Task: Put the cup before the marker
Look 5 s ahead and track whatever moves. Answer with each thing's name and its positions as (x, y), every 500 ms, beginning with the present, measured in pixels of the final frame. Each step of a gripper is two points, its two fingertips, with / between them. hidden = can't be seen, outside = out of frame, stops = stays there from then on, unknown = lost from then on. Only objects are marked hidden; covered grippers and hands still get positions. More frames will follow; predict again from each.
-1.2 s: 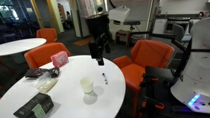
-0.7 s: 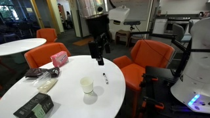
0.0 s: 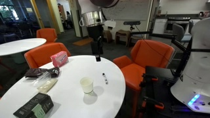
white paper cup: (87, 86) (87, 86) (87, 86) (87, 85) (86, 83) (90, 77) (95, 71) (100, 69) (105, 70) (108, 71) (109, 71)
black and white marker: (105, 79) (105, 79) (105, 79) (105, 79) (105, 79) (105, 79) (105, 78) (105, 78) (107, 78) (109, 79) (109, 79)
gripper: (101, 55)/(99, 61) (91, 65)/(87, 71) (89, 74)/(84, 81) (87, 78)/(85, 82) (88, 78)/(88, 78) (89, 68)/(89, 68) (97, 64)/(96, 65) (101, 64)/(101, 64) (106, 65)/(106, 65) (109, 66)/(109, 66) (108, 67)/(108, 67)

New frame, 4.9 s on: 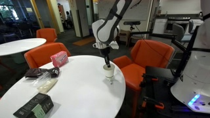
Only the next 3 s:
white paper cup: (109, 71) (109, 71) (114, 70) (116, 72) (117, 73) stops
gripper: (109, 67)/(109, 67) (108, 67)/(108, 67) (115, 65)/(115, 65) (116, 67)/(116, 68) (117, 69)/(117, 69) (116, 68)/(117, 70) (117, 62)/(119, 67)

